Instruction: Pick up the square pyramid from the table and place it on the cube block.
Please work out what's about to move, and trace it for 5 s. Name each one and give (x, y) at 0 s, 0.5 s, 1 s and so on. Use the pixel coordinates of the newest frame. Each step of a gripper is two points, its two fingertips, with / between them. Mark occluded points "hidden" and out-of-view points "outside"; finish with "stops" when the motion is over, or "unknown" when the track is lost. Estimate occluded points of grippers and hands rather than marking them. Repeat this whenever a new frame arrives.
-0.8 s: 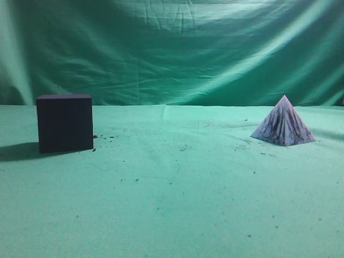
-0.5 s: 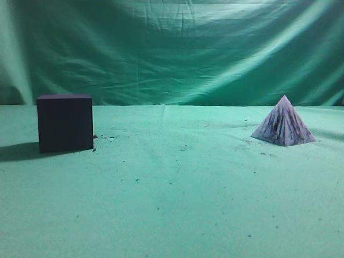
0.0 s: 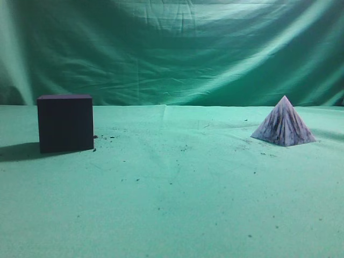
marbled square pyramid: (284, 126) (284, 126) (284, 126) (284, 126) (284, 126) (284, 126) (284, 126) (288, 125) (256, 61) (153, 53) (67, 73)
black robot gripper: outside outside outside outside outside (253, 81)/(309, 86) (257, 127)/(305, 123) (271, 139)/(303, 131) (242, 74)/(271, 65) (135, 65)/(172, 58) (49, 78)/(86, 74)

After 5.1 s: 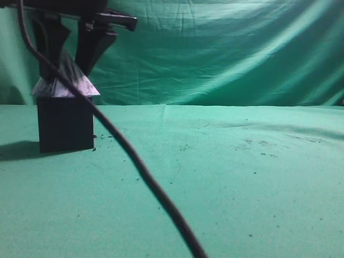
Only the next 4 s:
black robot gripper: (48, 81)/(82, 76) (39, 6)/(73, 11) outside outside outside outside outside outside outside

